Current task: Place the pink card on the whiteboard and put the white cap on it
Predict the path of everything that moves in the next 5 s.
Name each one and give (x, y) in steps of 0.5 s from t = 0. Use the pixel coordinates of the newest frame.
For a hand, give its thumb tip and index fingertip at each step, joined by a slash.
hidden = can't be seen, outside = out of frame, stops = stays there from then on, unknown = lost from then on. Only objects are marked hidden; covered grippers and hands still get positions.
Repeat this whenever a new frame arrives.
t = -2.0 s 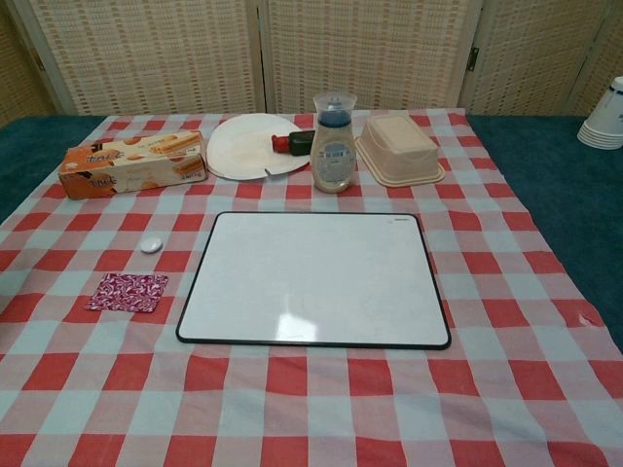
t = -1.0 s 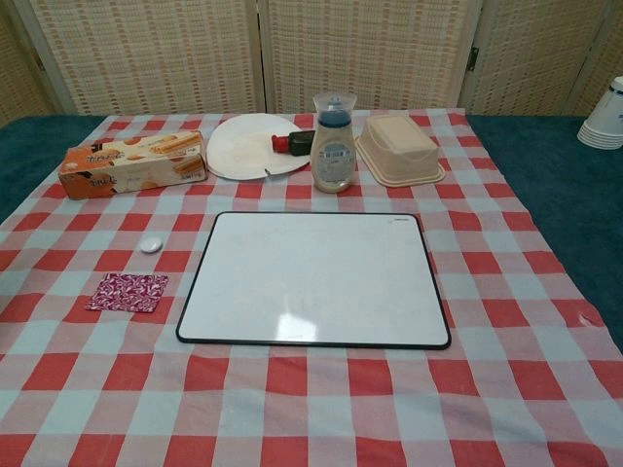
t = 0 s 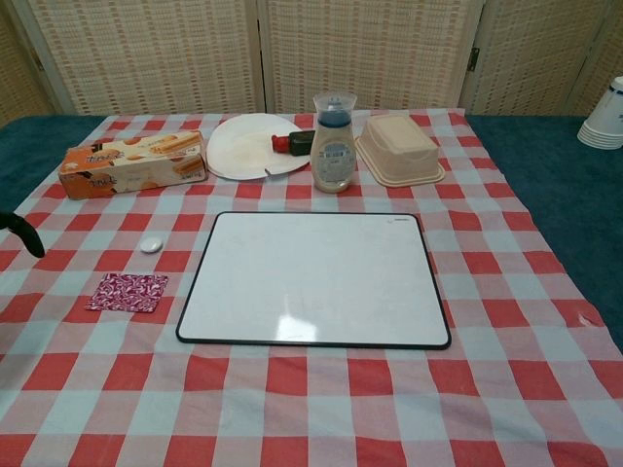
robot hand: (0, 314)/(40, 255) (50, 310)/(82, 252) (91, 308)/(117, 253) (103, 310)/(129, 257) (108, 316)/(135, 264) (111, 315)/(138, 266) (111, 313)/(138, 264) (112, 309)/(138, 262) (112, 313)/(138, 268) (111, 314)/(135, 271) (111, 313)/(132, 275)

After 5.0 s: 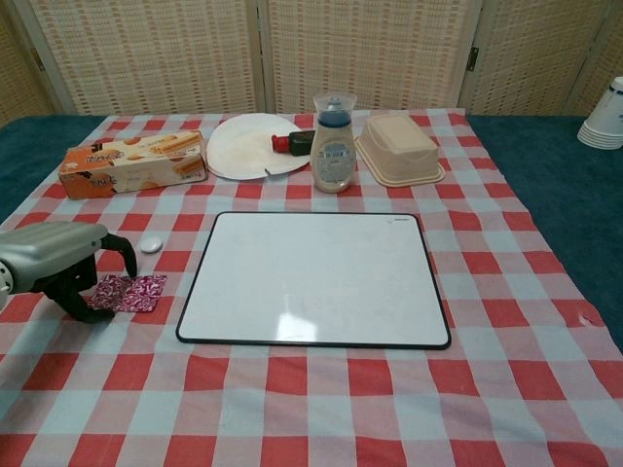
pink patterned card: (127, 293) (128, 287) (152, 275) (214, 261) (275, 263) (308, 257) stops
robot hand: (111, 313)/(132, 275) (110, 305)/(131, 268) (133, 293)/(154, 256) (197, 278)/(215, 242) (260, 279)/(274, 245) (295, 274)/(307, 239) (292, 272)/(307, 225) (180, 243)/(195, 211) (147, 247)/(160, 223) (144, 254)/(156, 231) (145, 256)/(156, 235)

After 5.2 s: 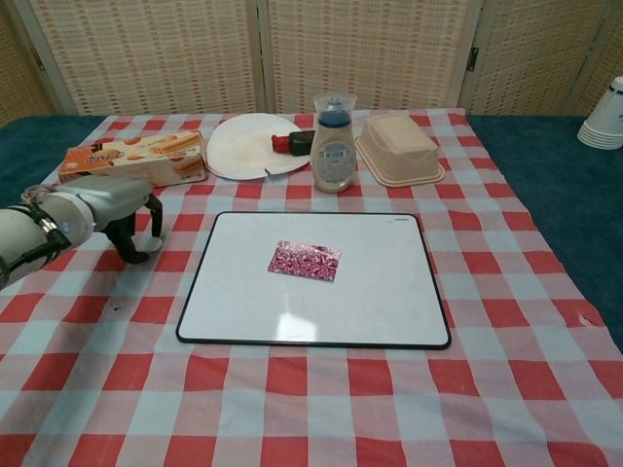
round white cap: (151, 244) (157, 239) (207, 234) (285, 246) (304, 250) (305, 253) (305, 258) stops
robot hand: (145, 257)/(156, 235) (153, 249)/(162, 229) (203, 245)/(211, 225) (279, 259)/(288, 236) (298, 264)/(307, 240) (300, 266)/(308, 242) (290, 255)/(301, 223) (201, 208)/(212, 176) outside outside outside

